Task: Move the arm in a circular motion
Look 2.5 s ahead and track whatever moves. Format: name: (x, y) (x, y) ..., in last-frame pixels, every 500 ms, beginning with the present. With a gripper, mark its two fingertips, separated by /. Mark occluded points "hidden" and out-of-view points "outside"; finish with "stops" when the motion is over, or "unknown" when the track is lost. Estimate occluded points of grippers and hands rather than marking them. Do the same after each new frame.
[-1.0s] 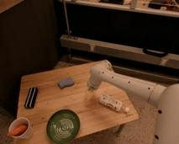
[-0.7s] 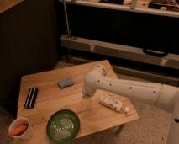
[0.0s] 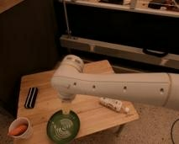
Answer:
robot's right gripper: (65, 110)/(65, 86) (44, 95)/(38, 72) (38, 74)/(33, 54) (53, 67)/(53, 50) (73, 73)/(76, 57) (89, 84)/(94, 69)

